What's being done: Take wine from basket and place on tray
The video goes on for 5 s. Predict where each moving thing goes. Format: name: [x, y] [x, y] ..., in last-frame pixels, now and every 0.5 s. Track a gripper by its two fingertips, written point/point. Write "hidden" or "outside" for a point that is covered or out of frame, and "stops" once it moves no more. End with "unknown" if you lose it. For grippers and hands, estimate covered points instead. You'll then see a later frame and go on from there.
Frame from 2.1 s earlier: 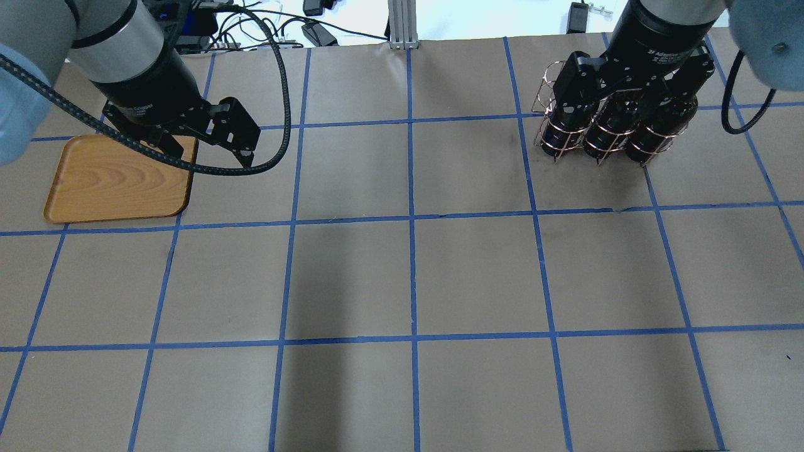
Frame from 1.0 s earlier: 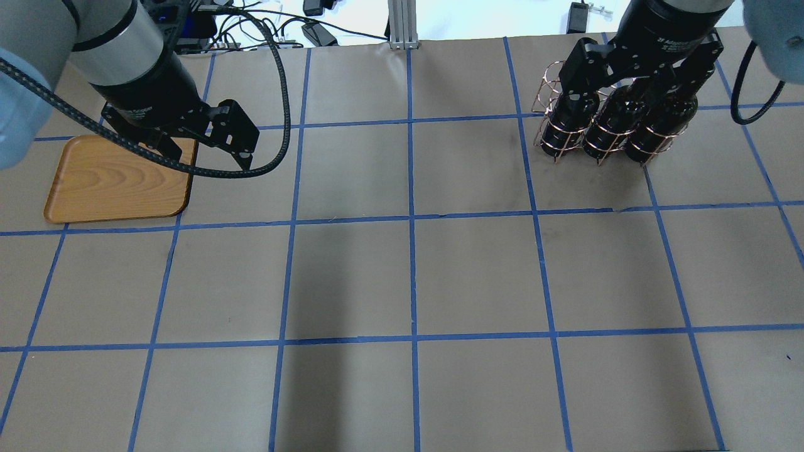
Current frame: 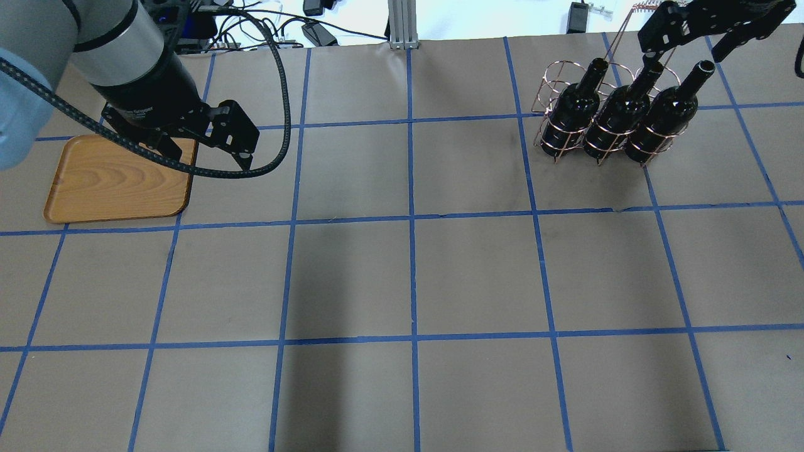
dark wine bottle: [621, 114] [621, 114] [621, 114] [621, 114] [622, 111] [638, 96] [657, 88] [614, 100] [520, 122] [440, 158] [399, 189]
robot's left gripper: [181, 159]/[246, 164] [181, 159]/[246, 164] [181, 159]/[246, 164] [180, 160]/[246, 164] [180, 160]/[245, 164] [180, 160]/[246, 164] [180, 159]/[245, 164] [172, 155]/[237, 160] [150, 150]/[215, 157] [143, 148]/[207, 158] [142, 150]/[206, 159]
robot's right gripper: [647, 63]/[712, 57] [634, 69]/[682, 63] [624, 80]/[668, 75] [631, 82]/[658, 79] [636, 83]/[654, 81] [656, 55]/[677, 52] [694, 38]/[719, 33] [652, 46]/[679, 41] [521, 76]/[545, 74] [429, 122]/[451, 121] [385, 158]/[406, 157]

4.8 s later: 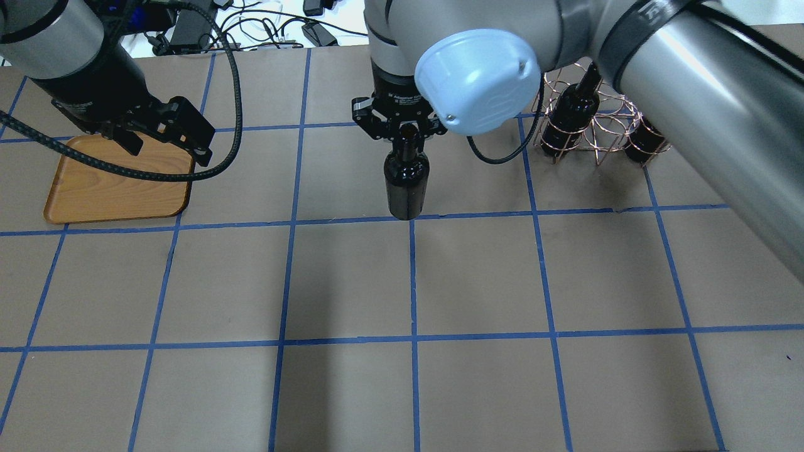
dark wine bottle: [406, 180] [393, 198] [387, 214] stops
robot's left gripper: [142, 150]/[206, 159] [142, 150]/[206, 159] [142, 151]/[206, 160] [144, 153]/[208, 162] [145, 153]/[209, 162] [150, 158]/[214, 163] [198, 161]/[264, 158] [285, 181]/[350, 177] [328, 182]/[388, 179] [341, 181]/[397, 177] [354, 186]/[394, 184]
robot's right gripper: [398, 145]/[420, 144] [380, 169]/[401, 168] [375, 184]/[395, 183] [377, 192]/[397, 191] [361, 184]/[407, 181] [377, 144]/[440, 142] [474, 96]/[540, 101] [537, 94]/[603, 95] [567, 95]/[633, 89] [569, 101]/[635, 95] [568, 108]/[634, 102]

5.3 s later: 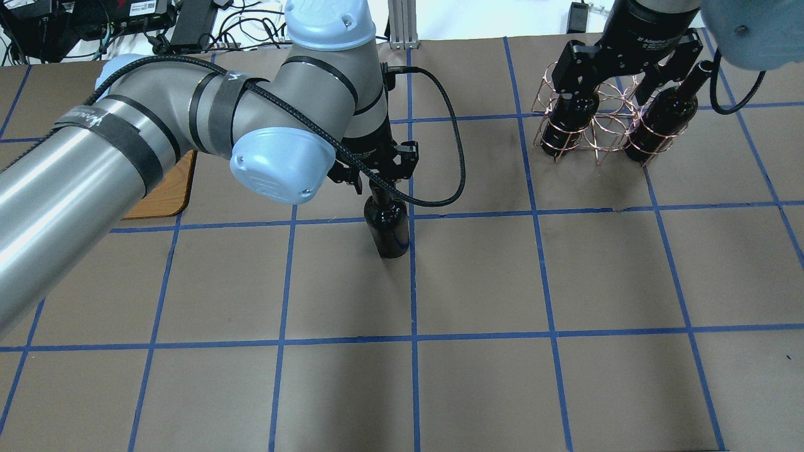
dark wine bottle: [387, 218] [387, 218] [387, 219] [383, 216] [338, 195] [222, 160] [121, 150] [74, 145] [51, 150] stops
robot's left gripper: [359, 188]/[391, 186] [365, 189]/[392, 187] [372, 193]/[398, 190] [373, 193]/[393, 191] [323, 164]/[344, 164] [187, 120]/[207, 122] [60, 114]/[79, 116] [13, 109]/[31, 112] outside/[13, 119] stops

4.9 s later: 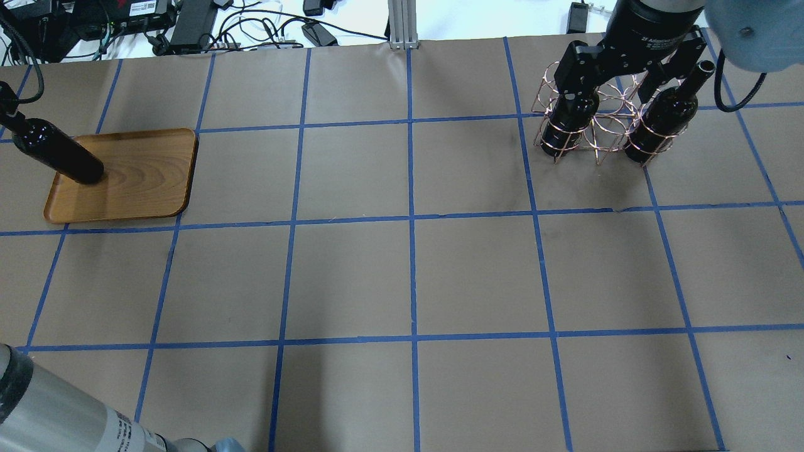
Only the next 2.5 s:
robot's left gripper: [0, 118]/[17, 120] [1, 122]/[18, 122] outside/[18, 123] outside/[18, 121] outside/[28, 109] [73, 105]/[133, 97]

